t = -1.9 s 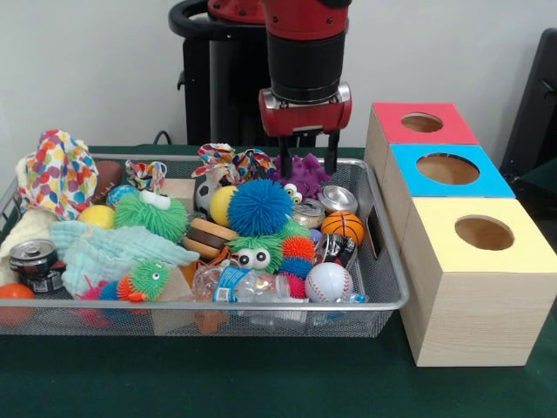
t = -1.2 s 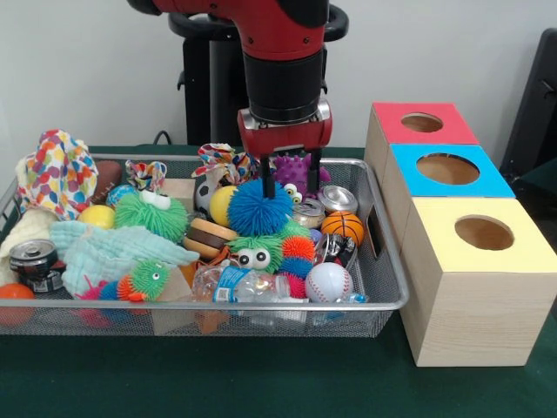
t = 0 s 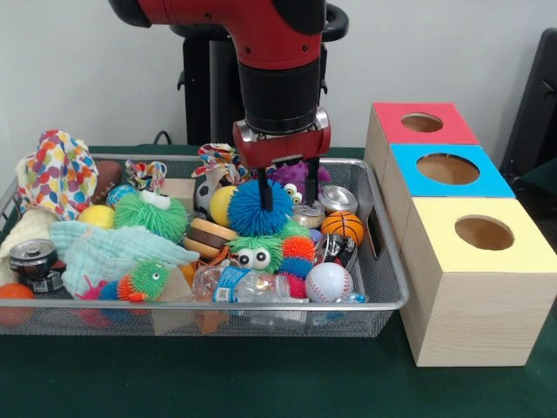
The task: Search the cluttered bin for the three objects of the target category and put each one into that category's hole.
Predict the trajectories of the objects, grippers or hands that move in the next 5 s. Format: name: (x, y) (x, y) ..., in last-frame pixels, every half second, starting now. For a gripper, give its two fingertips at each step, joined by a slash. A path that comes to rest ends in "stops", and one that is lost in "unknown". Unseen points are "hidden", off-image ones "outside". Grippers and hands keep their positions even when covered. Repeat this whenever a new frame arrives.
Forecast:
gripper: (303, 202)/(272, 209) (302, 217)/(270, 226) (307, 247)/(274, 257) (288, 255)/(255, 264) (267, 259)/(234, 268) (242, 254)/(209, 262) (235, 248)/(202, 257) (235, 247)/(202, 256) (233, 247)/(200, 256) (225, 247)/(193, 255) (224, 249)/(193, 258)

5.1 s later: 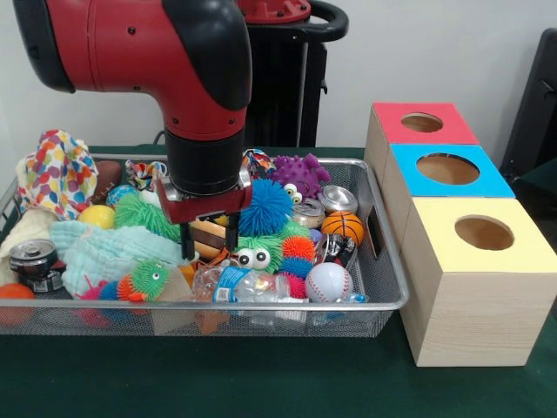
toy hamburger: (210, 239) (209, 239) (208, 239) (206, 240) (205, 240) (206, 237) (214, 232) (216, 227) (213, 232) (211, 234) (210, 235)
gripper: (224, 250)/(193, 258) (224, 251)/(194, 259) (221, 250)/(191, 258) (218, 251)/(188, 259) (218, 254)/(188, 262) (219, 251)/(189, 260) (230, 242)/(201, 251) (238, 234)/(209, 243) (254, 231)/(225, 242) (277, 233)/(248, 245) (277, 234)/(248, 246)

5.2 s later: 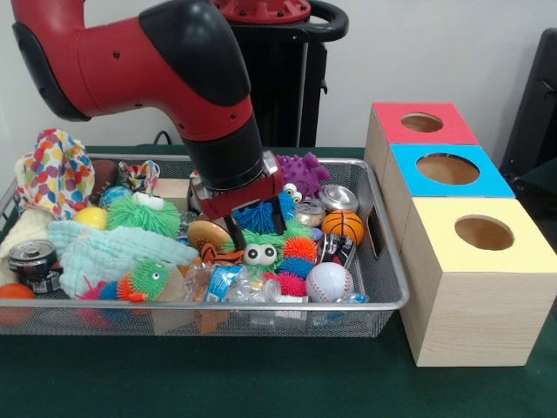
gripper: (276, 234)/(247, 247) (273, 237)/(245, 250) (267, 239)/(240, 252) (272, 229)/(244, 242) (285, 210)/(257, 223) (269, 223)/(240, 235) (253, 235)/(222, 247) (248, 241)/(216, 252) (234, 247)/(202, 258) (220, 249)/(189, 259) (211, 249)/(180, 258)

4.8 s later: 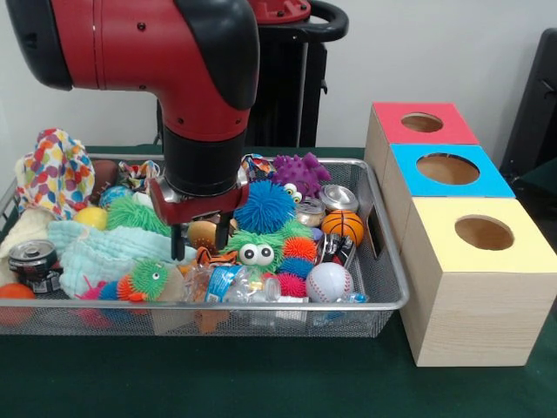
gripper: (215, 248)/(184, 258) (208, 248)/(178, 258) (204, 247)/(174, 257) (201, 246)/(169, 255) (204, 241)/(173, 250) (218, 230)/(188, 240) (234, 223)/(206, 233) (244, 237)/(215, 248) (254, 244)/(225, 256) (258, 247)/(229, 259) (263, 255)/(235, 267)

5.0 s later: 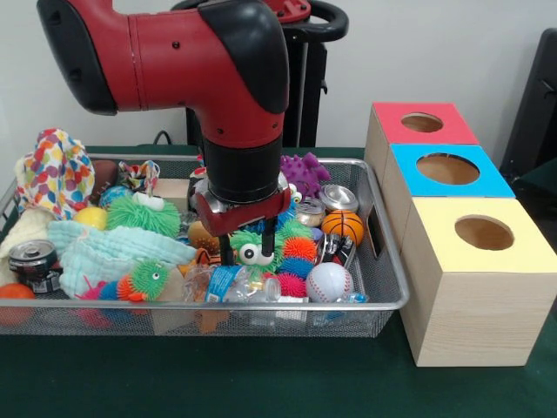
tiger-striped cloth: (214, 259) (211, 259) (211, 259) (211, 260) (209, 260) (205, 259) (203, 259) (202, 256) (201, 255) (204, 254) (210, 253)
gripper: (263, 255)/(235, 268) (252, 261)/(224, 273) (250, 261)/(221, 273) (246, 261)/(217, 273) (234, 262)/(205, 273) (220, 261)/(190, 271) (215, 258)/(186, 268) (187, 253)/(187, 253) (178, 252)/(178, 252) (185, 246)/(185, 246) (218, 235)/(205, 239)

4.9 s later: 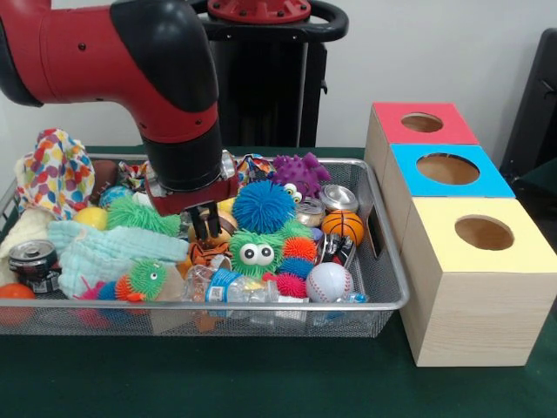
gripper: (209, 237)/(207, 238) (233, 227)/(203, 238) (235, 226)/(205, 237) (248, 228)/(218, 240) (255, 231)/(225, 244) (239, 241)/(208, 253) (226, 250)/(195, 261) (230, 252)/(200, 263) (230, 253)/(200, 265) (217, 253)/(188, 264) (205, 260)/(200, 262)

